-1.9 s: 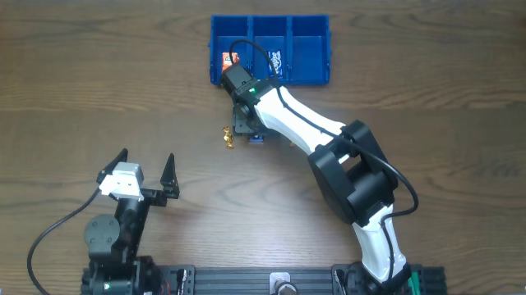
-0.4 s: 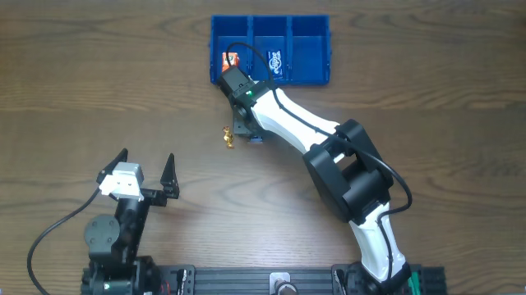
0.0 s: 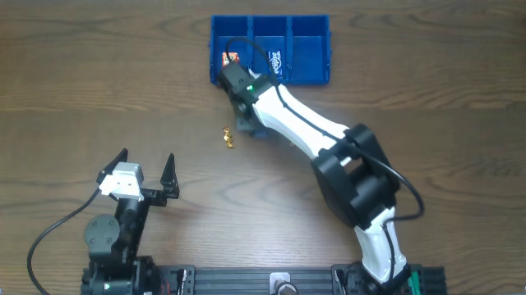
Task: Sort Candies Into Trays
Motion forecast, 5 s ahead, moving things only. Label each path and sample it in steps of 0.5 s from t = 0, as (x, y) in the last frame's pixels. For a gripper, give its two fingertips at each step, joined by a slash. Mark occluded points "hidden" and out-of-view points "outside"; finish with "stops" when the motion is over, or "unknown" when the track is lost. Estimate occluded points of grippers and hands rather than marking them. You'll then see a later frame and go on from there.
dark blue Eclipse mint tin: (259, 122) hidden hidden (262, 62) stops
robot's right gripper: (254, 116)/(266, 115) (261, 8)/(276, 8) (260, 29)/(274, 29) (261, 38)/(274, 38) (260, 37)/(280, 37) (254, 41)/(293, 40) (206, 92)/(248, 85) (213, 133)/(249, 129) (215, 136)/(245, 133) (226, 133)/(232, 133) (243, 81)/(249, 81)

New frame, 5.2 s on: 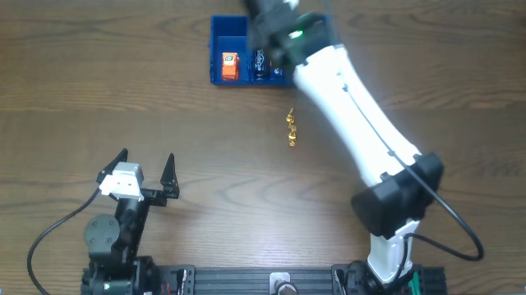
gold wrapped candy: (292, 136) (292, 136) (292, 136) (292, 136) (292, 136) (292, 136) (292, 136) (292, 136) (292, 136) (291, 136) (293, 123)
robot's right gripper: (274, 14)/(281, 15) (305, 25)/(311, 26) (303, 28)/(309, 29) (309, 12)/(315, 13) (296, 19)/(335, 25) (276, 85)/(318, 85) (272, 133)/(308, 134) (271, 133)/(306, 135) (282, 132)/(297, 134) (288, 132)/(294, 133) (289, 129)/(295, 129)

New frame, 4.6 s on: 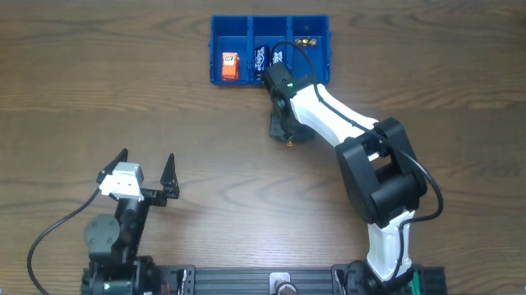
gold wrapped candy: (291, 136) (294, 120) hidden hidden hidden hidden hidden (304, 63) stops
robot's right gripper: (288, 132)/(294, 132) (292, 124)/(298, 124) (303, 29)/(311, 30) (314, 11)/(321, 11) (317, 33)/(323, 34) (305, 34)/(335, 39) (294, 61)/(333, 62) (265, 96)/(302, 95) (269, 114)/(303, 115) (274, 113)/(305, 116) (279, 112)/(299, 114)

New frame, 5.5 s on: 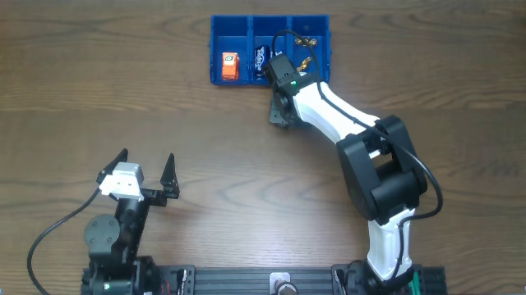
robot's right gripper: (286, 113)/(295, 114) (288, 114)/(293, 114) (302, 72)/(307, 73) (317, 31)/(323, 32) (305, 40)/(329, 42) (296, 43)/(335, 44) (396, 15)/(450, 28) (397, 98)/(446, 109) (388, 130)/(435, 137) (382, 139)/(429, 144) (375, 144)/(422, 145)

